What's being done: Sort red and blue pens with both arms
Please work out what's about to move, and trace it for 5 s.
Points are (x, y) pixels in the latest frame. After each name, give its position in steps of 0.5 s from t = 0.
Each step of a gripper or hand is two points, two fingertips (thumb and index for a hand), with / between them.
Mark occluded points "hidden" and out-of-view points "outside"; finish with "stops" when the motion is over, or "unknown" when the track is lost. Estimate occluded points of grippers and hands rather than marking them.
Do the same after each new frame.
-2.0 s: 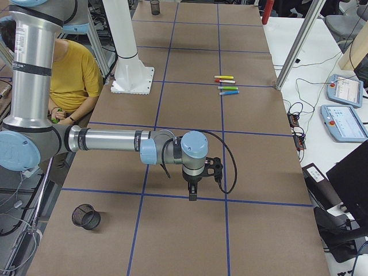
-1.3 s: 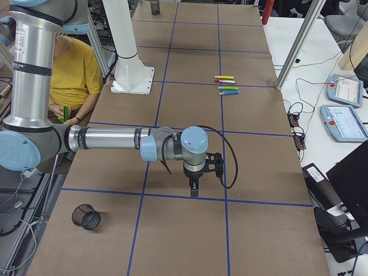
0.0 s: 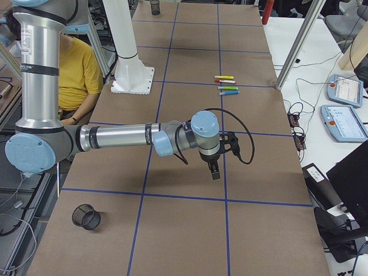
green-handled reacher tool: (59, 156) (59, 149) (60, 143) (61, 139) (63, 138) (64, 136) (66, 139) stops
right gripper: (216, 179)/(216, 178) (220, 170)/(219, 168) (223, 160)/(223, 159) stops
left gripper: outside outside (214, 34)/(214, 32) (215, 46)/(215, 44) (216, 61)/(216, 59) (217, 77)/(217, 74) (217, 81)/(217, 77) stops
hand on the right: (61, 121)/(58, 125) outside outside outside outside (76, 121)/(74, 126) (77, 121)/(78, 126) (77, 122)/(78, 127) (77, 122)/(77, 127) stops

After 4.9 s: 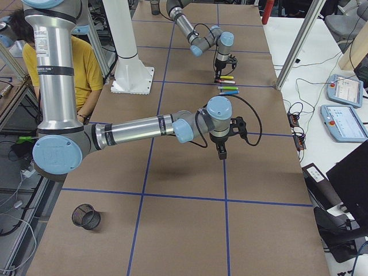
red-capped white pen: (225, 82) (225, 78) (224, 74) (212, 51) (202, 31) (192, 14) (186, 5) hidden hidden hidden hidden
left gripper: (216, 82)/(216, 81) (216, 79)/(216, 77) (215, 74)/(215, 73) (204, 50)/(203, 49) (197, 35)/(195, 33) outside outside outside outside outside outside
hand on the right: (76, 122)/(75, 127) (76, 122)/(74, 127) (76, 122)/(74, 127) (76, 123)/(75, 127) (77, 123)/(76, 128) (77, 123)/(77, 128) (78, 123)/(78, 128) (79, 123)/(79, 129) (79, 121)/(80, 126) (79, 118)/(80, 123) (79, 117)/(81, 122)

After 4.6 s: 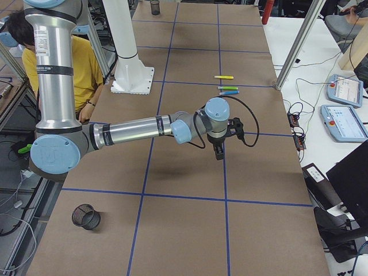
right gripper: (220, 160)/(220, 158) (220, 160)/(219, 158) (220, 159)/(219, 158) (220, 159)/(219, 158) (220, 159)/(219, 158) (220, 159)/(219, 158) (220, 159)/(219, 158) (219, 159)/(219, 158) (219, 159)/(219, 158) (220, 153)/(220, 151) (223, 133)/(223, 131)

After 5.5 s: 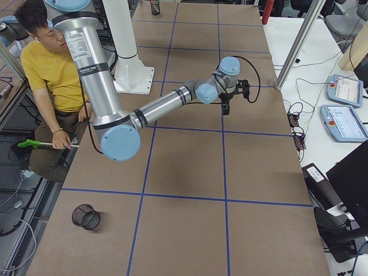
blue pen: (229, 93) (229, 93) (229, 93) (229, 93) (229, 93) (229, 93) (229, 93) (229, 93) (229, 93) (230, 89) (231, 83)
right gripper: (226, 115)/(226, 113) (227, 108)/(227, 105) (227, 100)/(227, 98) (228, 93)/(228, 90) (223, 94)/(222, 90) (221, 96)/(220, 91) (221, 96)/(220, 92) (221, 96)/(220, 93) (220, 96)/(220, 94) (221, 92)/(221, 90) (222, 87)/(221, 85)

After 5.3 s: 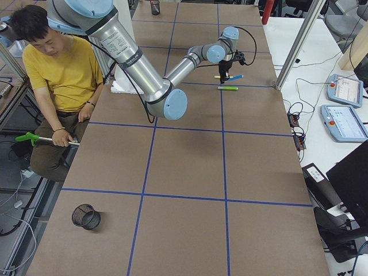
blue pen: (232, 79) (223, 82) (215, 86) (202, 96) (175, 129) (147, 151) (122, 171) (104, 190) (87, 209) (82, 209) (80, 209)
green-handled reacher tool: (67, 143) (67, 143) (67, 144) (66, 147) (61, 155) (67, 166) (64, 174) (58, 175) (52, 175) stops
right gripper: (223, 83)/(222, 82) (214, 87)/(213, 86) (205, 91)/(203, 89) (193, 101)/(191, 99) (167, 135)/(164, 132) (139, 155)/(135, 152) (112, 174)/(108, 170) (91, 194)/(88, 190) (72, 214)/(69, 209) (66, 213)/(63, 208) (63, 214)/(60, 209)
hand on the left: (73, 141)/(68, 146) (72, 142)/(68, 147) (71, 143)/(67, 148) (69, 144)/(65, 150) (64, 146)/(60, 153) (76, 142)/(70, 148) (77, 141)/(74, 146) outside outside outside outside
hand on the right: (79, 117)/(80, 122) (79, 117)/(80, 122) (78, 117)/(80, 122) (78, 117)/(79, 122) outside outside outside outside outside (89, 118)/(88, 122) (89, 118)/(88, 124)

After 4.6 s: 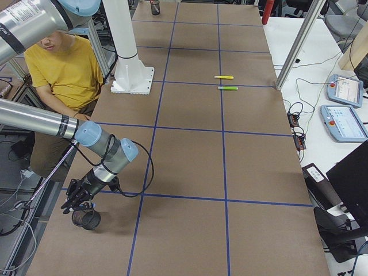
blue pen: (81, 208) (80, 210) (79, 211) (78, 212) (78, 212) (80, 215) (82, 217) stops
right gripper: (64, 213)/(62, 208) (62, 215)/(60, 210) (60, 217)/(58, 212) (58, 219)/(56, 213) (57, 219)/(55, 213) (59, 222)/(55, 208) (61, 226)/(55, 203) (63, 226)/(56, 203) (104, 215)/(93, 195) (144, 203)/(131, 187) (178, 185)/(164, 170)

